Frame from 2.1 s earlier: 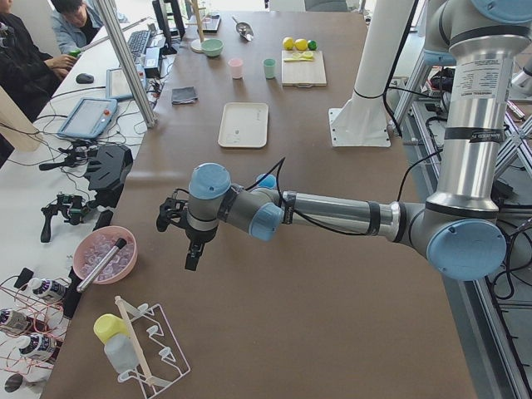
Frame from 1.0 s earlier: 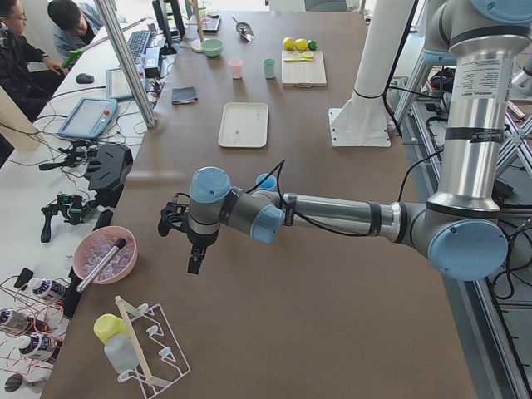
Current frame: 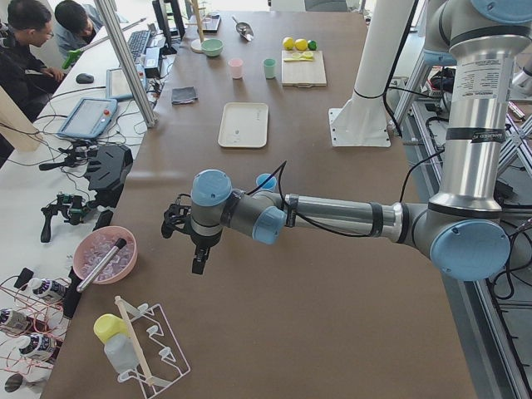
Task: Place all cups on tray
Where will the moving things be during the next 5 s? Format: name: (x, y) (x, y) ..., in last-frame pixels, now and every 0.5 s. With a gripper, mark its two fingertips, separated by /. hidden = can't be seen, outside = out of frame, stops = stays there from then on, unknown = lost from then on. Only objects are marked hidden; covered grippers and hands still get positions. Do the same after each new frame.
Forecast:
green cup: (269, 68) (269, 68) (269, 68) (269, 68) (269, 68) (269, 68) (269, 68) (269, 68) (269, 69) (266, 66) (258, 62)
robot's left gripper: (199, 270)/(207, 243) (202, 269)/(210, 242) (201, 258)/(211, 231) (198, 255)/(208, 229) (197, 256)/(206, 230) (203, 262)/(211, 235) (202, 260)/(210, 232) (201, 256)/(208, 229) (200, 254)/(207, 227) (200, 247)/(206, 220) (204, 229)/(208, 203)
robot's right gripper: (270, 7)/(270, 1) (269, 6)/outside (268, 6)/outside (261, 6)/outside (255, 27)/(254, 21) (262, 44)/(261, 38) (268, 54)/(267, 48) (270, 61)/(270, 54) (268, 67)/(269, 60) (265, 66)/(265, 66) (260, 59)/(260, 58)

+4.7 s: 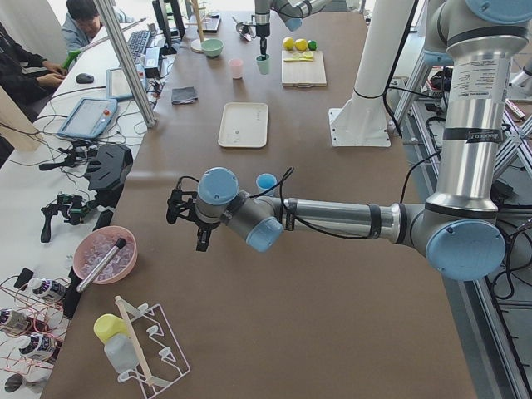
green cup: (263, 64) (255, 61) (250, 64) (247, 71) (245, 78) (246, 87) (248, 96) hidden hidden hidden hidden
blue cup: (266, 185) hidden hidden hidden (264, 181) (259, 170) (254, 159) (249, 146) (245, 133) (246, 126) (251, 127)
robot's left gripper: (201, 244)/(206, 216) (211, 213)/(214, 188) (240, 198)/(243, 175) (258, 198)/(262, 177) (264, 200)/(267, 182) (265, 190)/(265, 187) (256, 170)/(256, 169) (247, 147)/(247, 147) (245, 136)/(245, 135) (246, 133)/(246, 132) (251, 133)/(251, 132)
robot's right gripper: (264, 62)/(264, 62) (257, 58)/(257, 58) (251, 61)/(251, 61) (247, 68)/(247, 68) (244, 75)/(244, 75) (245, 85)/(246, 85) (249, 93)/(249, 93) (252, 98)/(252, 97) (253, 99)/(253, 98) (250, 98)/(252, 94) (240, 75)/(244, 68)

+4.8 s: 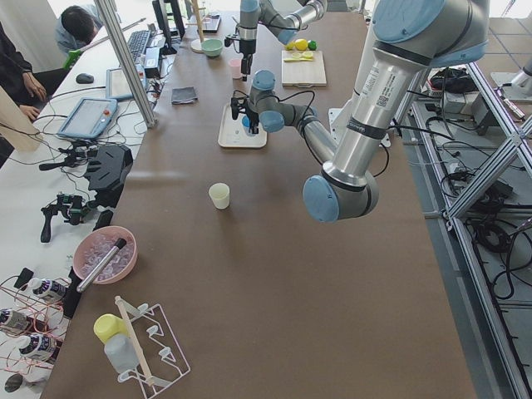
pink cup: (236, 68) (236, 68) (236, 68) (236, 68) (236, 68) (236, 68) (236, 68) (235, 69) (234, 71) (231, 75) (228, 79)
robot's left gripper: (251, 132)/(251, 132) (252, 135)/(252, 135) (253, 137)/(253, 134) (250, 135)/(249, 120) (245, 127)/(244, 111) (245, 127)/(244, 110) (239, 126)/(238, 109) (223, 147)/(226, 131) (216, 188)/(223, 171) (210, 211)/(218, 192) (208, 213)/(216, 195)
robot's right gripper: (245, 83)/(248, 77) (231, 59)/(234, 52) (224, 46)/(227, 38) (224, 49)/(227, 40) (231, 59)/(233, 51) (238, 66)/(239, 59) (238, 66)/(238, 65) (236, 60)/(236, 59) (235, 66)/(235, 66) (234, 74)/(234, 74) (230, 76)/(230, 75)

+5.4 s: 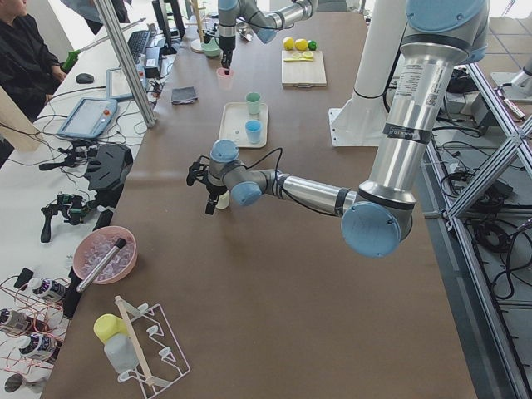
pink cup: (224, 79) (223, 81) (224, 86) (228, 93) (231, 100) hidden hidden hidden hidden hidden (232, 105)
pale yellow cup: (219, 195) (221, 195) (218, 181) (213, 158) (208, 136) (216, 124) (225, 121) (232, 124) stops
robot's left gripper: (211, 213)/(217, 195) (220, 207)/(223, 198) (211, 182)/(211, 182) (203, 154)/(204, 153) (207, 142)/(207, 142) (216, 131)/(216, 131) (225, 127)/(225, 126) (232, 129)/(232, 128) (228, 130)/(231, 118) (215, 129)/(221, 114) (191, 157)/(202, 141)
robot's right gripper: (227, 75)/(227, 75) (224, 77)/(224, 76) (230, 85)/(230, 85) (234, 95)/(234, 95) (233, 99)/(233, 97) (225, 86)/(228, 80) (216, 66)/(221, 60) (214, 61)/(218, 54) (213, 57)/(217, 51) (217, 46)/(217, 39) (226, 29)/(225, 21)

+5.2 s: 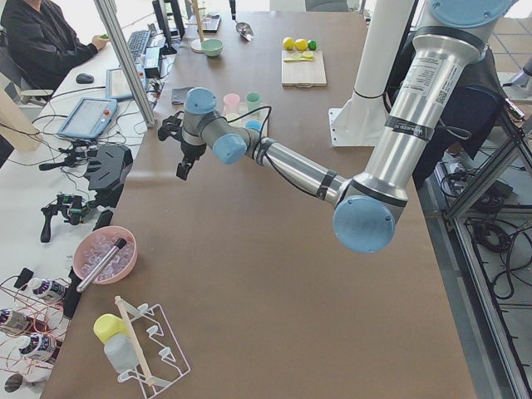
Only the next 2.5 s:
robot's left gripper: (184, 178)/(196, 159) (182, 239)/(195, 216) (204, 281)/(214, 253) (214, 289)/(223, 260) (218, 293)/(226, 263) (217, 293)/(225, 263)
robot's right gripper: (234, 21)/(233, 13) (247, 10)/(247, 2) (258, 11)/(259, 3) (263, 12)/(264, 5) stops

